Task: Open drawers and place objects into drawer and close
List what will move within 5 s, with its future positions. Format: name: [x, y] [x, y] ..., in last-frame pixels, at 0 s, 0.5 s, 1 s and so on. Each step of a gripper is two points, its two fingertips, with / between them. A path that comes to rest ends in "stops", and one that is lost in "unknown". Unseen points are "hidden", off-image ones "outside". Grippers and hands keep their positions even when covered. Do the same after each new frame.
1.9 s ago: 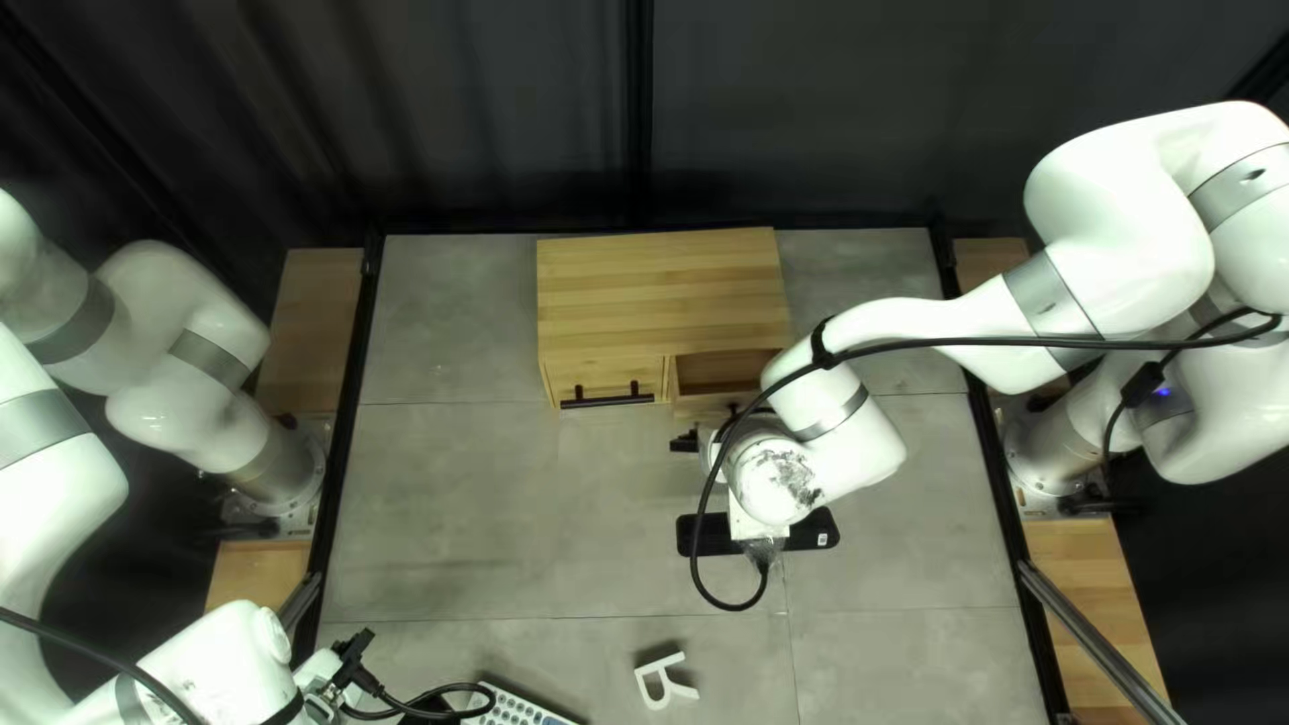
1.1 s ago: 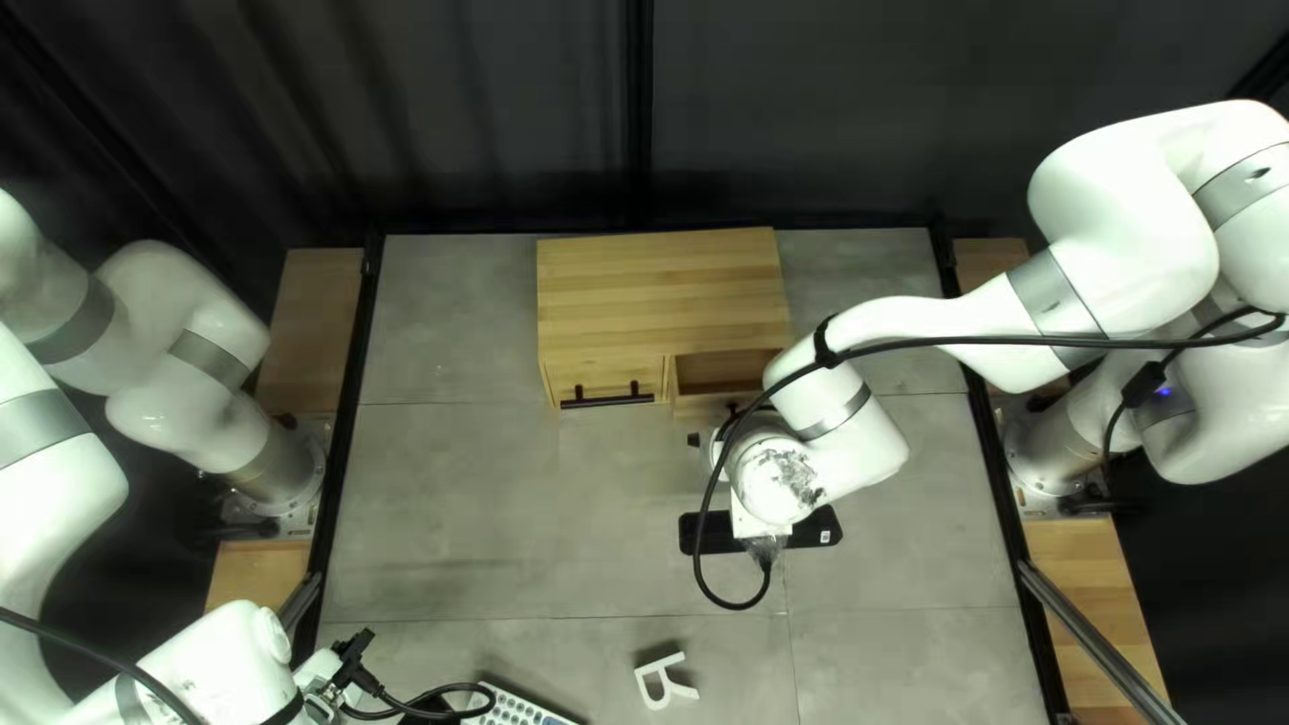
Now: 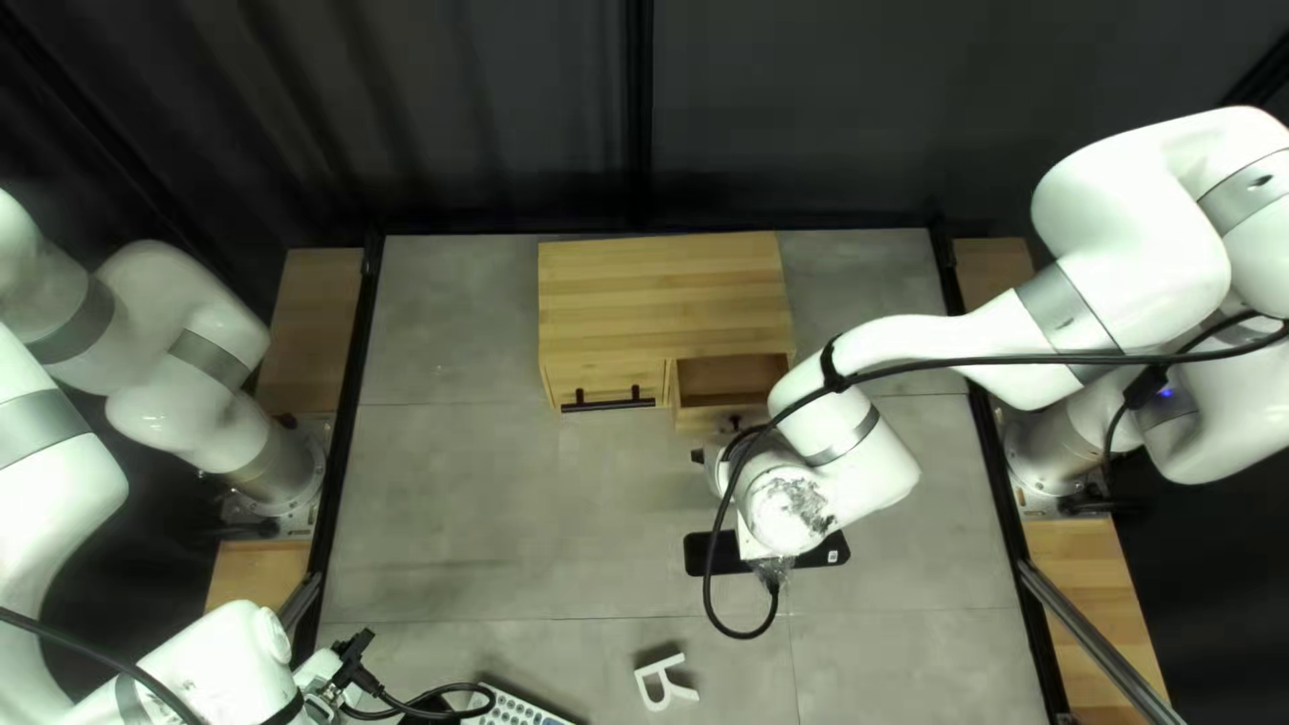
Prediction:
right gripper: [729, 435]/[745, 435] [728, 441]/[744, 441] [726, 443]/[742, 443] [726, 446]/[742, 446] [727, 452]/[743, 452] [727, 457]/[743, 457] [725, 463]/[745, 463] [714, 474]/[756, 474] [707, 470]/[776, 472] [701, 456]/[781, 458] [690, 509]/[770, 496]

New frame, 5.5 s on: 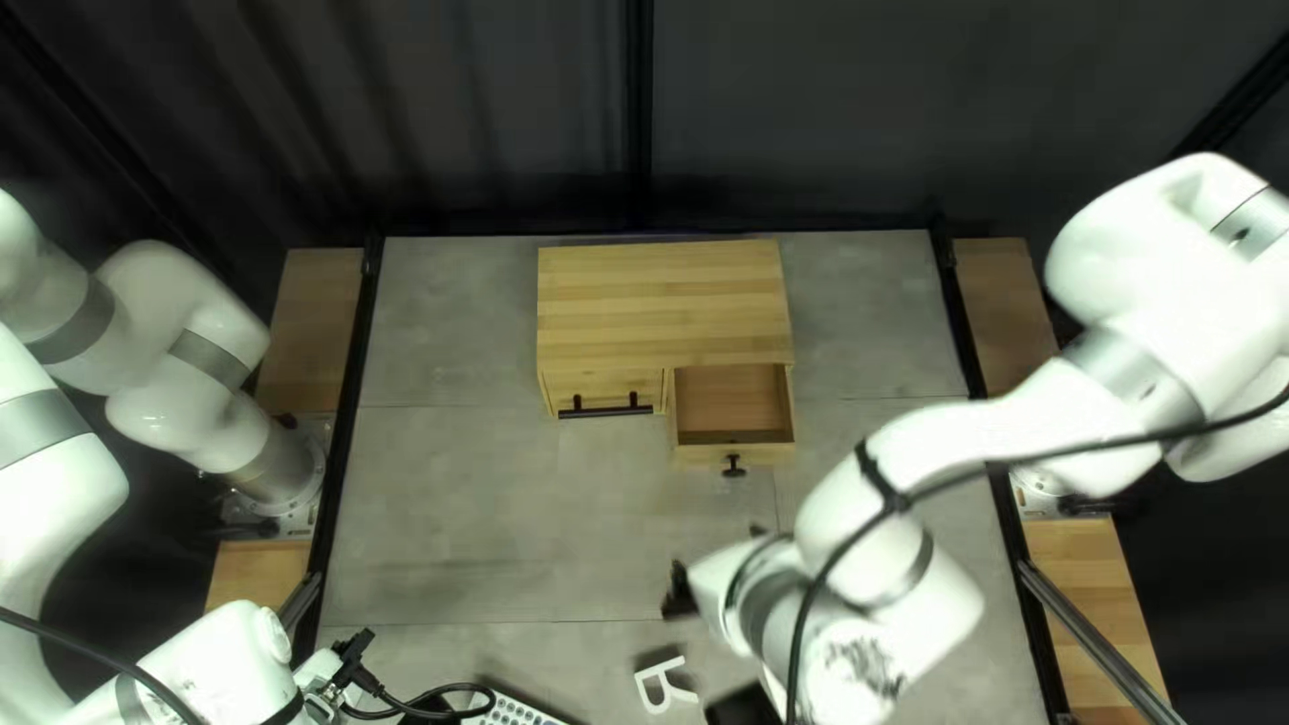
right gripper: [679, 568]/[757, 538] [672, 632]/[746, 591] [655, 668]/[722, 625] [641, 691]/[701, 646] [635, 698]/[691, 653] [635, 695]/[684, 657] [649, 683]/[677, 661] [661, 666]/[688, 645] [673, 649]/[699, 629] [723, 532]/[753, 521] [764, 420]/[796, 416]

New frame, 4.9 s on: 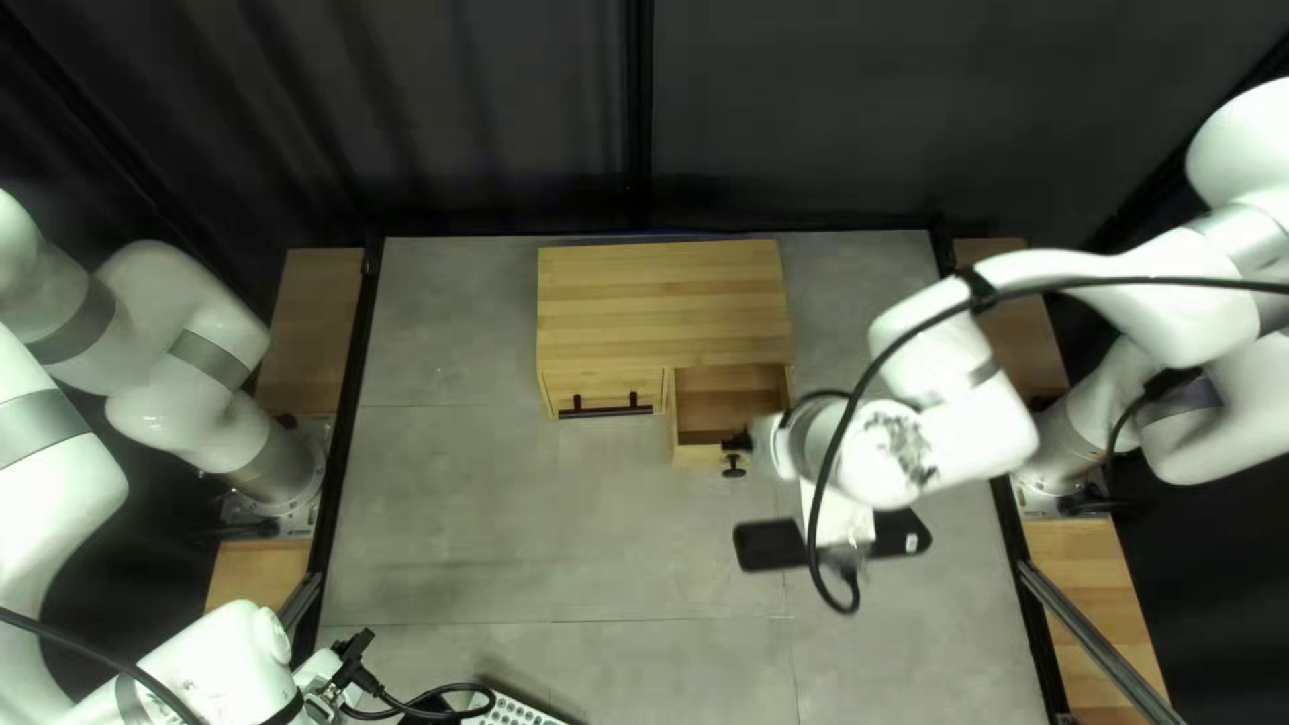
right gripper: [767, 429]/[800, 425] [753, 395]/[785, 391] [747, 398]/[783, 394] [742, 402]/[780, 397] [744, 425]/[787, 417] [774, 508]/[828, 495] [804, 592]/[869, 572] [833, 670]/[908, 646] [859, 705]/[936, 685] [874, 709]/[951, 693] [874, 709]/[951, 693]

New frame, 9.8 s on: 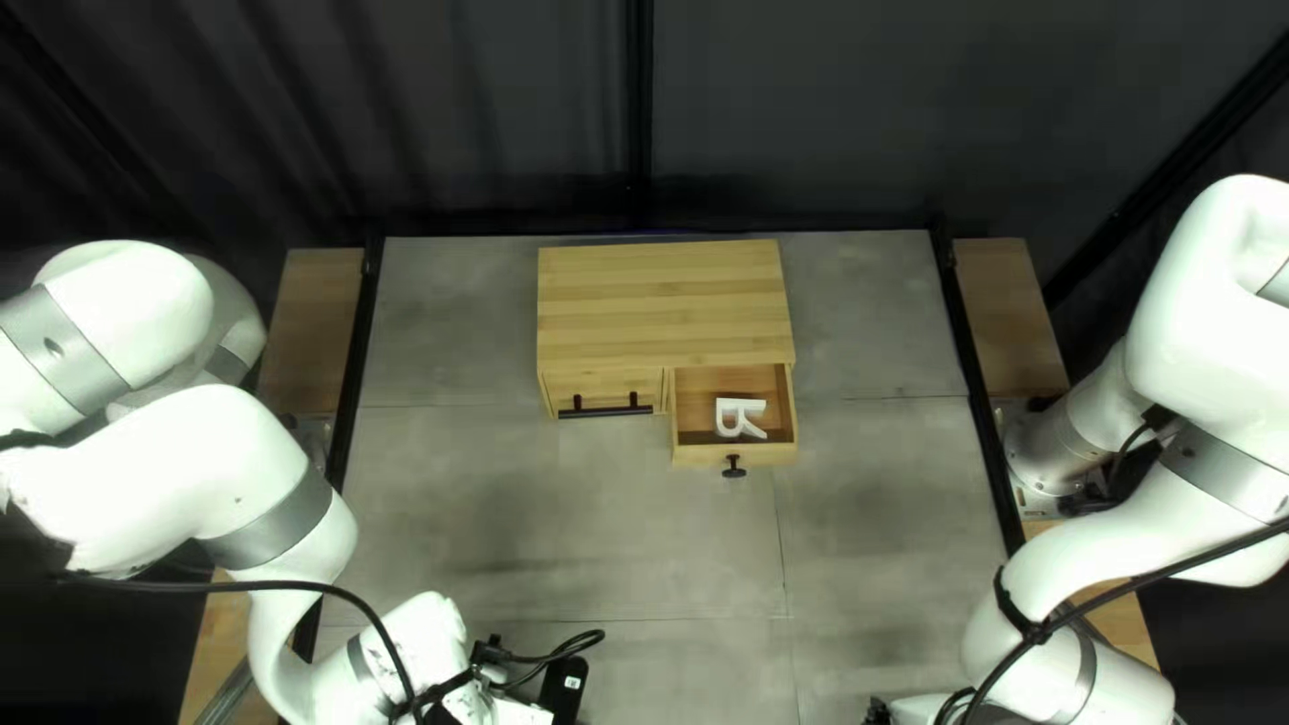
grey remote control: hidden hidden hidden hidden hidden [665, 334] [677, 321] stops
left gripper: [502, 723]/[516, 691] [496, 719]/[510, 679] [473, 624]/[483, 580] [532, 539]/[533, 495] [591, 453]/[583, 409] [650, 368]/[632, 324] [667, 348]/[651, 307] [673, 342]/[657, 302] [677, 349]/[658, 304] [685, 354]/[654, 291] outside

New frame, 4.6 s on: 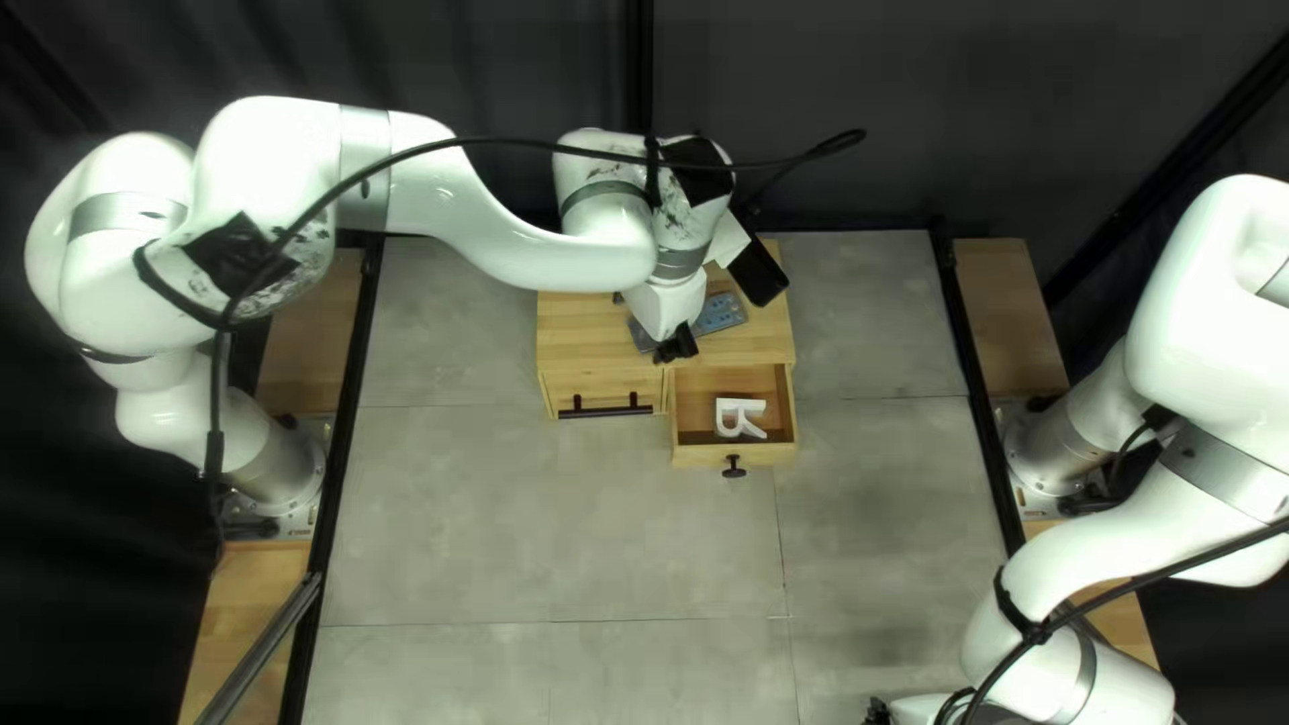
right gripper: [874, 709]/[951, 693] [874, 709]/[951, 693] [874, 709]/[951, 693] [865, 699]/[942, 686] [845, 676]/[922, 669] [824, 652]/[902, 652] [807, 633]/[886, 639] [796, 619]/[875, 629] [792, 606]/[870, 618] [770, 413]/[821, 475] [728, 359]/[763, 425]

